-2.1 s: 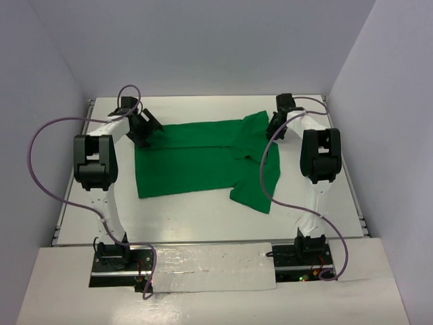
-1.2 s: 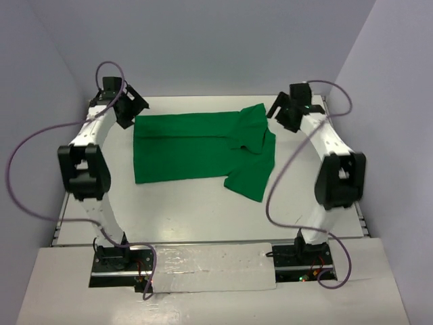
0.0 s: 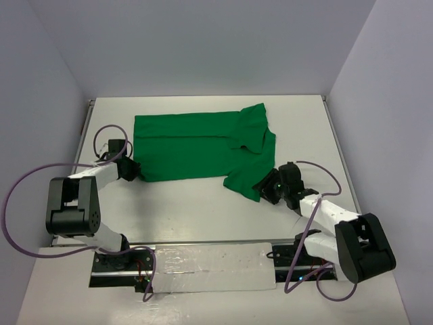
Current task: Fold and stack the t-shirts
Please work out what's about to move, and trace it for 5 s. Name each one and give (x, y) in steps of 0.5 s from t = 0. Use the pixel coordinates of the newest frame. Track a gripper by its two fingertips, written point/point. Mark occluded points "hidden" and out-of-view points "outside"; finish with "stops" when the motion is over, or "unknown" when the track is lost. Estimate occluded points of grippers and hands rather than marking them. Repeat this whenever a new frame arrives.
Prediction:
green t-shirt: (208, 147) (208, 147) (208, 147) (209, 151) (210, 154) (210, 148) (210, 149) (208, 156) stops
left gripper: (141, 173)/(139, 176) (141, 173)/(139, 176) (141, 173)/(140, 176) (142, 178)/(141, 180) (141, 173)/(139, 176) (141, 158)/(140, 161) (145, 163)/(141, 171) (149, 180)/(139, 197) (146, 187)/(139, 200) (146, 194)/(144, 197) (144, 189)/(143, 192)
right gripper: (252, 188)/(261, 197) (254, 190)/(263, 201) (259, 186)/(264, 192) (267, 184)/(268, 186) (270, 178)/(272, 180) (265, 156)/(267, 159) (266, 155)/(268, 158) (272, 174)/(274, 177) (273, 177)/(274, 180) (272, 177)/(273, 180) (272, 173)/(274, 176)

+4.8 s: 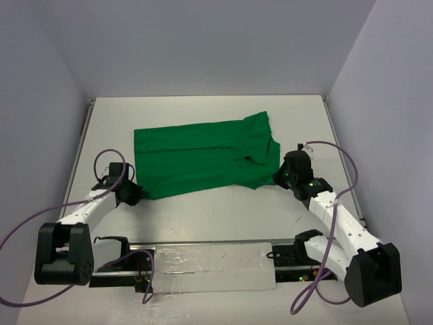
green t-shirt: (208, 158) (208, 155) (208, 150) (208, 147) stops
left gripper: (145, 194)/(144, 196) (142, 184)/(141, 187) (141, 171)/(139, 174) (140, 160)/(139, 163) (142, 155)/(141, 158) (142, 146)/(133, 161) (140, 134)/(127, 155) (145, 136)/(130, 157) stops
right gripper: (272, 177)/(273, 180) (273, 169)/(274, 171) (267, 152)/(268, 155) (264, 141)/(266, 143) (262, 135)/(264, 138) (255, 131)/(266, 138) (249, 135)/(263, 144) (246, 143)/(259, 152) (250, 148)/(256, 154) (246, 139)/(249, 142) (233, 131)/(240, 137)

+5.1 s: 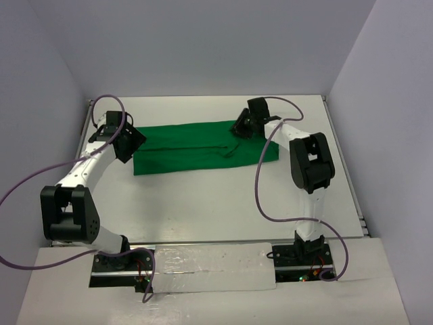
green t-shirt: (207, 144) (207, 144) (207, 144) (207, 144) (197, 153) (201, 162) (201, 162) (204, 162) (217, 161) stops
left gripper: (146, 139)/(131, 158) (147, 140)/(133, 158) (150, 137)/(135, 154) (163, 122)/(147, 133) (169, 155)/(151, 168) (189, 175)/(170, 189) (195, 138)/(173, 147) (188, 148)/(167, 157) (183, 176)/(167, 183) (198, 210)/(188, 214) (199, 215)/(192, 220)
right gripper: (230, 130)/(238, 136) (223, 128)/(238, 139) (216, 136)/(231, 145) (266, 145)/(273, 152) (251, 141)/(255, 145) (240, 114)/(250, 125) (229, 170)/(241, 176) (225, 183)/(231, 187) (240, 180)/(251, 186) (249, 199)/(261, 206) (247, 211)/(257, 217)

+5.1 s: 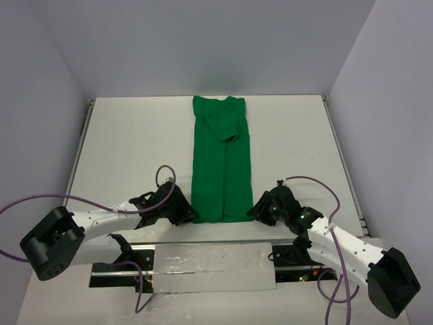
green t-shirt: (221, 160) (222, 162) (221, 151) (221, 141) (221, 139) (221, 139) (221, 139) (221, 136) (216, 162) (213, 168) (210, 157)
left gripper: (199, 216)/(193, 221) (196, 220)/(194, 222) (199, 184)/(197, 186) (204, 149)/(196, 155) (209, 131)/(191, 144) (196, 159)/(184, 167) (205, 172)/(198, 179) (202, 170)/(200, 172) (203, 203)/(201, 205) (200, 199)/(198, 202) (190, 159)/(188, 162)
right gripper: (247, 214)/(256, 219) (255, 215)/(257, 218) (253, 186)/(255, 188) (244, 156)/(250, 159) (233, 135)/(246, 140) (243, 164)/(256, 171) (239, 171)/(247, 178) (244, 170)/(246, 172) (242, 192)/(244, 194) (245, 187)/(247, 190) (232, 150)/(234, 153)

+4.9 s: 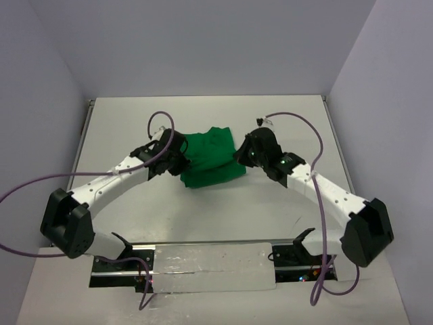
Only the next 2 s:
green t-shirt: (210, 158) (206, 151) (202, 142) stops
left gripper: (190, 165)/(188, 167) (187, 138)/(185, 140) (187, 116)/(173, 128) (176, 116)/(157, 128) (170, 147)/(150, 159)
right gripper: (233, 156)/(235, 158) (226, 127)/(228, 129) (217, 116)/(228, 120) (231, 137)/(245, 144) (250, 153)/(265, 160)

